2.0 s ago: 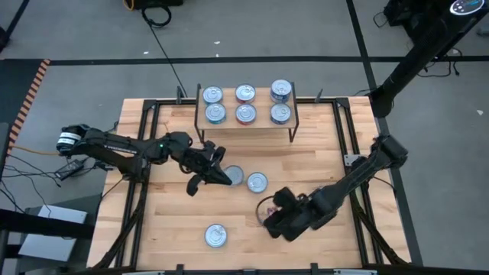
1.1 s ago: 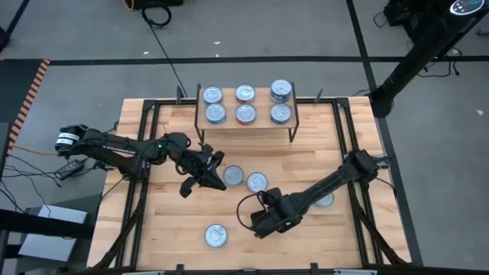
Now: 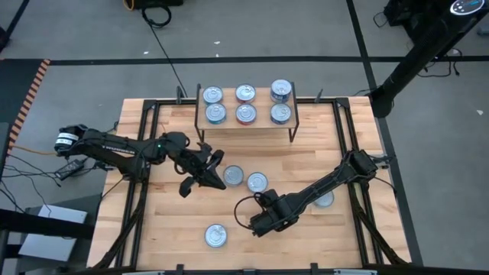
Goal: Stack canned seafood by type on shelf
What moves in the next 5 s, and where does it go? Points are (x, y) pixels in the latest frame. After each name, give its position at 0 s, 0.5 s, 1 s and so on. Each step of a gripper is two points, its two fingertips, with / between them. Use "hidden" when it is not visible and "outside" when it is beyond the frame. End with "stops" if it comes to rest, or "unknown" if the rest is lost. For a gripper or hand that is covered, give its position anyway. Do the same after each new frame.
pink-labeled can: hidden hidden (276, 115) (245, 93) stops
robot's left gripper: (225, 188)/(225, 188) (224, 160)/(224, 160) (230, 130)/(230, 130) (230, 128)/(230, 128) (230, 128)/(230, 128) (230, 127)/(230, 127) (230, 126)/(230, 126) (230, 126)/(230, 126) (230, 127)/(230, 127) (230, 129)/(230, 129) (221, 137)/(221, 137)
robot's right gripper: (271, 219)/(278, 216) (277, 198)/(282, 192) (279, 123)/(281, 114) (249, 96)/(248, 88) (246, 91)/(245, 84) (246, 92)/(245, 85) (246, 94)/(245, 85) (249, 98)/(248, 86) (251, 97)/(250, 84) (254, 95)/(254, 91) (238, 133)/(238, 132)

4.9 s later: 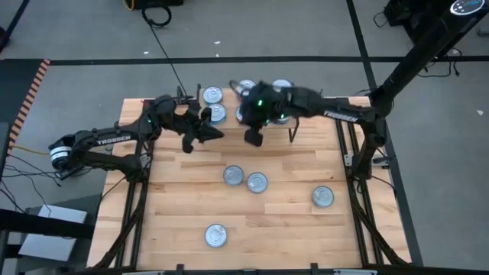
robot's left gripper: (223, 135)/(223, 136) (220, 139)/(220, 139) (225, 146)/(225, 146) (231, 150)/(231, 150) (224, 165)/(224, 165) (208, 208)/(208, 208) (215, 229)/(216, 230) (215, 226)/(218, 228) (208, 220)/(211, 223) (207, 226)/(210, 229) (208, 232)/(209, 232)
robot's right gripper: (241, 124)/(241, 124) (250, 154)/(250, 154) (292, 164)/(292, 164) (322, 175)/(322, 175) (293, 189)/(294, 186) (301, 204)/(301, 201) (310, 186)/(310, 184) (310, 180)/(310, 177) (308, 178)/(308, 176) stops

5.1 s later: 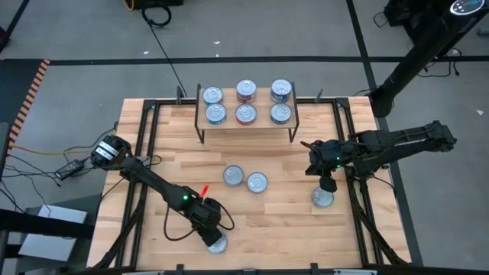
teal-labeled can: (216, 242) (223, 243) (229, 244) (229, 244) (229, 244) (228, 239) (227, 231) (230, 228) (233, 226) hidden hidden
robot's left gripper: (208, 234)/(209, 234) (219, 237)/(219, 237) (227, 230)/(227, 230) (225, 235)/(225, 235) (224, 234)/(224, 234) (224, 228)/(224, 228) (226, 224)/(226, 225) (222, 214)/(222, 214) (227, 213)/(231, 218) (226, 218)/(236, 228) (222, 221)/(232, 232)

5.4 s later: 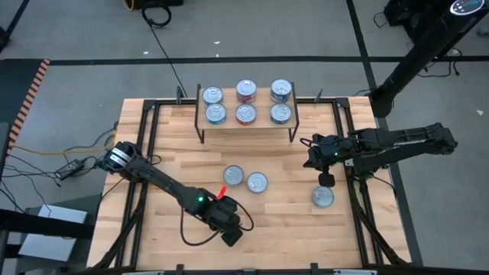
robot's left gripper: (222, 223)/(233, 233) (224, 221)/(233, 231) (226, 220)/(230, 226) (219, 160)/(223, 167) (206, 92)/(210, 98) (204, 81)/(206, 88) (207, 90)/(209, 96) (207, 94)/(211, 105) (208, 94)/(210, 103) (229, 107)/(229, 107) (261, 122)/(261, 122)
robot's right gripper: (304, 167)/(304, 166) (304, 167)/(304, 166) (304, 167)/(304, 166) (303, 162)/(303, 161) (303, 161)/(303, 160) (301, 161)/(301, 160) (301, 160)/(301, 159) (301, 160)/(301, 159) (301, 160)/(301, 159) (299, 159)/(299, 158) (293, 157)/(293, 156)

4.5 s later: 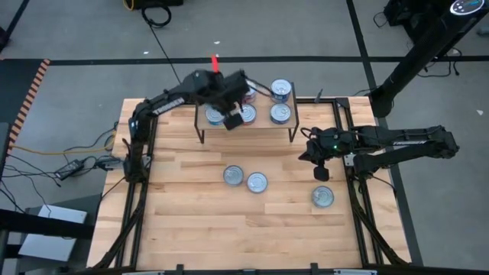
robot's left gripper: (229, 107)/(229, 107) (261, 122)/(261, 122) (270, 136)/(270, 136) (248, 140)/(248, 140) (233, 154)/(233, 154) (219, 167)/(219, 167) (216, 173)/(216, 173) (217, 172)/(217, 173) (217, 171)/(217, 171) (216, 166)/(217, 167) (222, 164)/(222, 165)
robot's right gripper: (299, 159)/(299, 158) (293, 157)/(293, 156) (291, 155)/(291, 154) (282, 153)/(282, 152) (269, 163)/(269, 163) (261, 170)/(261, 169) (263, 177)/(264, 176) (269, 177)/(269, 176) (250, 179)/(251, 179) (240, 173)/(241, 172) (238, 167)/(239, 166)

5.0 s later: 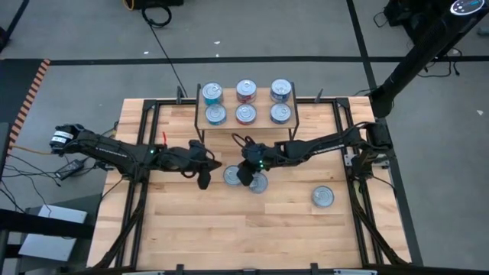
silver-topped can: (233, 176) (233, 176) (233, 176) (233, 176) (233, 176) (233, 176) (233, 176) (233, 176) (233, 176) (231, 178) (231, 189)
robot's left gripper: (222, 164)/(222, 165) (225, 162)/(225, 163) (225, 159)/(225, 159) (225, 155)/(225, 155) (219, 169)/(219, 169) (217, 174)/(217, 174) (217, 174)/(217, 174) (217, 174)/(217, 174) (217, 174)/(217, 174) (217, 175)/(217, 175) (219, 178)/(219, 178)
robot's right gripper: (238, 167)/(239, 166) (238, 166)/(239, 164) (240, 164)/(241, 162) (242, 166)/(245, 163) (242, 180)/(243, 176) (238, 183)/(239, 178) (236, 180)/(237, 176) (239, 188)/(238, 183) (236, 189)/(235, 183) (234, 190)/(234, 190) (230, 201)/(230, 201)

